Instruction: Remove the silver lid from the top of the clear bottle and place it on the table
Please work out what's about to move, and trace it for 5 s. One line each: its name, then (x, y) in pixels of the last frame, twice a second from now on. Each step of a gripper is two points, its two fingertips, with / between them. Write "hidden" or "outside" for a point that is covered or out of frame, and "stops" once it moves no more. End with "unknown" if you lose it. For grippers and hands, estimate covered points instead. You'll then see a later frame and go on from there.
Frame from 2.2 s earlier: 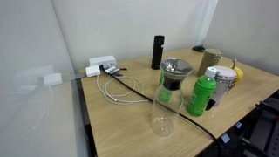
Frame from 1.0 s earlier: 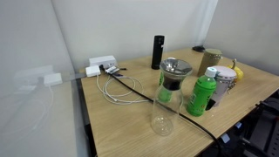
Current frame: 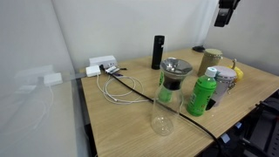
gripper: (223, 24)/(220, 26) (222, 24)/(218, 26) (207, 27)/(204, 32) (191, 33)/(187, 40) (186, 41)/(183, 51) (185, 49)/(183, 61) (183, 60)/(181, 74) (176, 63)/(173, 73) (176, 60)/(173, 69) (176, 62)/(173, 70) (175, 66)/(174, 69)

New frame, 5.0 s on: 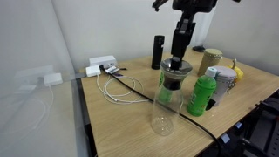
round silver lid: (175, 71) (175, 71) (174, 71) (173, 71) (172, 71) (171, 70) (171, 70) (171, 70) (171, 70) (169, 70) (167, 67)
clear glass bottle with metal funnel top: (169, 98) (169, 98) (168, 98) (168, 98) (167, 98) (166, 97) (166, 97) (166, 97) (166, 97) (164, 97) (163, 97)
gripper: (175, 66)/(174, 69) (179, 70)/(178, 74) (178, 71)/(178, 71) (176, 67)/(176, 68) (174, 65)/(174, 65) (175, 66)/(174, 68) (176, 66)/(174, 71) (173, 65)/(172, 68) (171, 66)/(168, 72) (168, 67)/(166, 71) (167, 68)/(166, 69)

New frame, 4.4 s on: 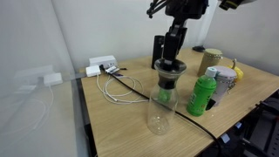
round silver lid: (169, 71) (167, 68) (165, 64) (163, 60) (163, 43) (170, 30) (182, 41) (188, 55) (192, 68) (193, 71) (192, 74)
gripper: (169, 67)/(166, 72) (167, 68)/(166, 69) (165, 66)/(165, 66) (162, 57)/(161, 58) (161, 40)/(161, 41) (169, 24)/(169, 24) (182, 35)/(181, 35) (189, 54)/(189, 54) (192, 66)/(191, 66) (192, 67)/(192, 68) (192, 71)/(191, 71)

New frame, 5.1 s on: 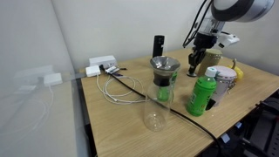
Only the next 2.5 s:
round silver lid: (191, 75) (186, 81) (183, 84) stops
gripper: (191, 72)/(191, 72) (186, 79)/(186, 80) (183, 81)/(183, 81) (185, 79)/(182, 81) (183, 65)/(176, 70) (182, 54)/(176, 59)

